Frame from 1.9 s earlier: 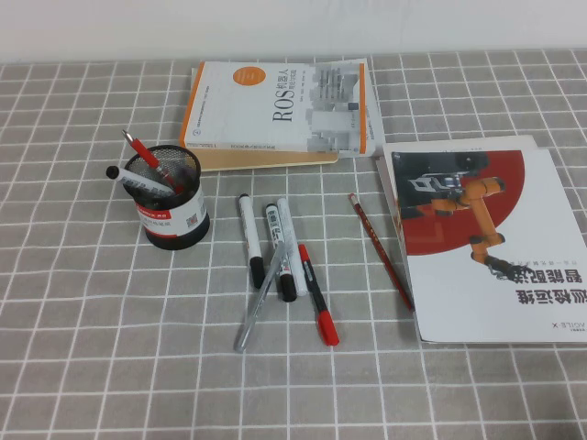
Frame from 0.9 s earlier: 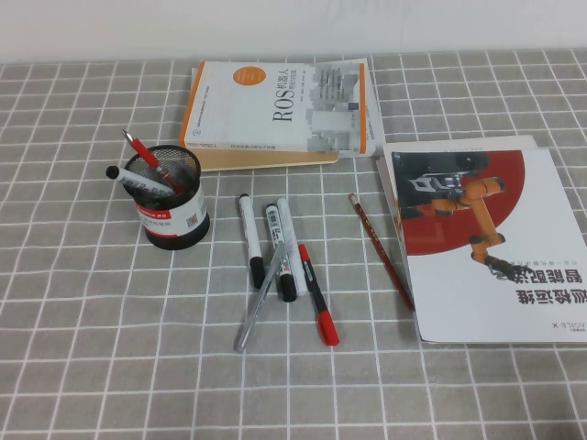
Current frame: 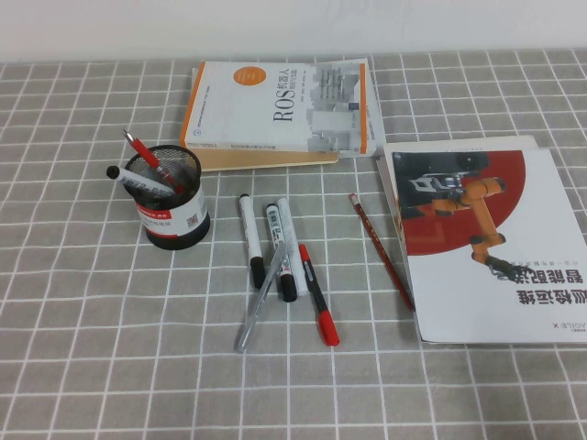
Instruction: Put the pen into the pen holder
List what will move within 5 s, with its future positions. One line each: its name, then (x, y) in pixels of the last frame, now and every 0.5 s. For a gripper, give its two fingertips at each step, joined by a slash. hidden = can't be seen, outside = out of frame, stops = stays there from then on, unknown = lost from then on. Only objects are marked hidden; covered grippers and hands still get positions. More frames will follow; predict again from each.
red and black pencil: (382, 252) (382, 252) (382, 252) (382, 252) (382, 252) (382, 252) (372, 253) (318, 181) (263, 98) (195, 80) (192, 99)
robot's right gripper: outside outside (578, 341)/(578, 341) (455, 251)/(456, 251) (380, 229)/(386, 226) (368, 247)/(385, 237) (367, 245)/(369, 244) (319, 178)/(320, 178) (250, 87)/(252, 86) (204, 77)/(205, 76) (248, 108)/(249, 106)

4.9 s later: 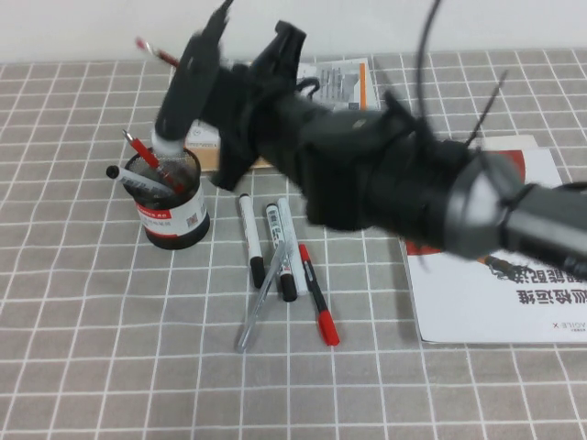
red and black pencil: (213, 88) (111, 142) (44, 174) (116, 120) (158, 92) (155, 104) (152, 117) (159, 131) (170, 146) (180, 161) (180, 161)
robot's right gripper: (219, 92)/(220, 89) (250, 122)/(251, 120) (39, 243)/(40, 241) (224, 200)/(225, 198) (116, 20)/(118, 19) (144, 80)/(145, 79) (146, 107)/(150, 105) (149, 119)/(175, 104) (230, 43)/(230, 43) (350, 88)/(350, 88) (461, 172)/(461, 172)

